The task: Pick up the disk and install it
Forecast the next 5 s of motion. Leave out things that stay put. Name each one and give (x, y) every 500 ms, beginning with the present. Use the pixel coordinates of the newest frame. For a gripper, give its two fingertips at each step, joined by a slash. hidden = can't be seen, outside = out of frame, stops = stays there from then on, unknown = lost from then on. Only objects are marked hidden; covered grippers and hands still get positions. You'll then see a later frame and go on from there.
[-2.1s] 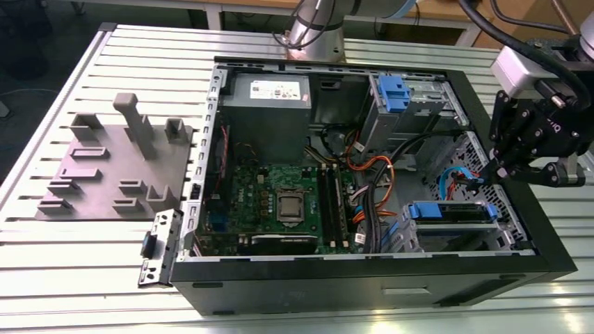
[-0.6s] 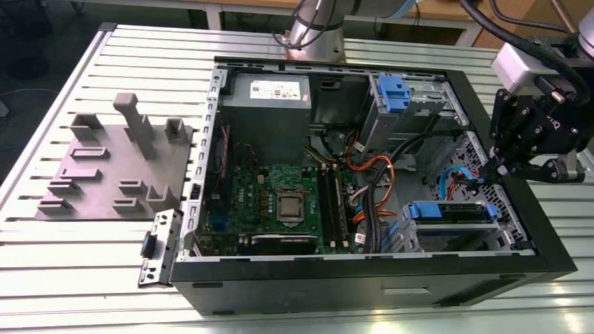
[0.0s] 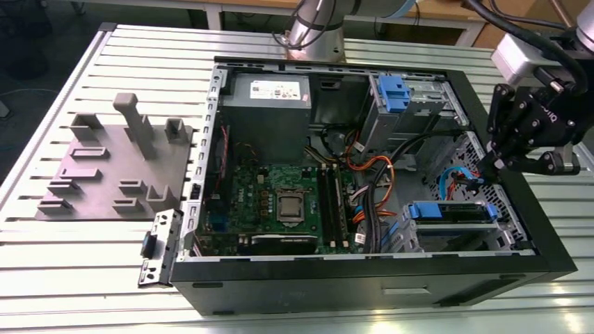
gripper: (485, 170)/(485, 170) (488, 175)/(488, 176) (488, 175)/(489, 176) (487, 172)/(490, 177) (485, 168)/(491, 178) (485, 171)/(491, 180) (484, 172)/(490, 181) stops

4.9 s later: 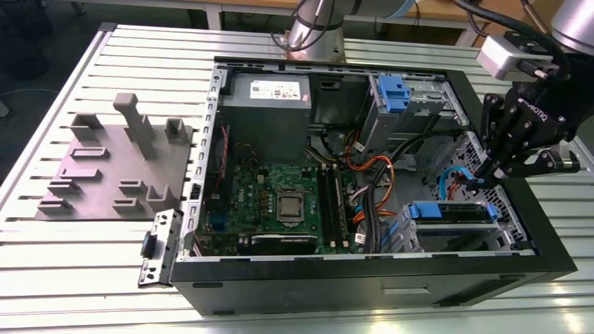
gripper: (484, 181)/(487, 185) (488, 186)/(490, 190) (487, 191)/(489, 195) (484, 195)/(487, 199) (481, 195)/(483, 199) (478, 197)/(481, 201) (474, 198)/(476, 202) (472, 200)/(474, 204) stops

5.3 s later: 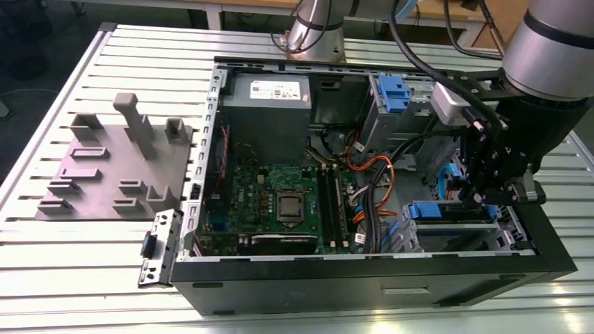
gripper: (468, 202)/(470, 206) (466, 203)/(469, 207) (466, 203)/(468, 207) (466, 202)/(468, 207) (468, 197)/(473, 206) (472, 193)/(477, 202) (474, 190)/(480, 199) (476, 192)/(478, 197) stops

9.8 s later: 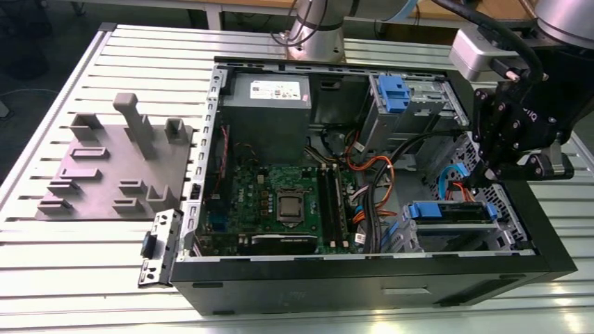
gripper: (479, 184)/(479, 184) (478, 182)/(478, 183) (474, 178)/(474, 179) (473, 178)/(473, 179) (472, 178)/(473, 178) (472, 178)/(473, 178) (471, 176)/(474, 181) stops

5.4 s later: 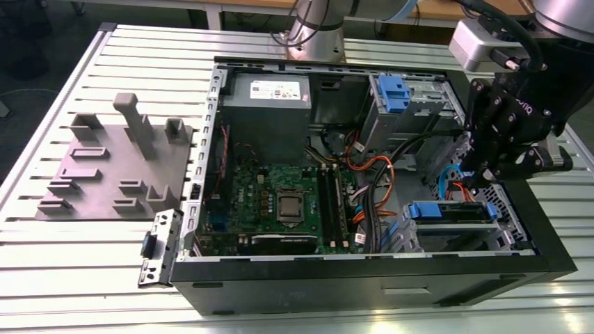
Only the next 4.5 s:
gripper: (469, 173)/(476, 184) (465, 172)/(473, 187) (460, 170)/(468, 185) (460, 171)/(468, 186) (461, 177)/(466, 186) (463, 180)/(465, 184) (463, 180)/(465, 184) (463, 180)/(465, 184) (461, 180)/(463, 184) (460, 184)/(462, 188)

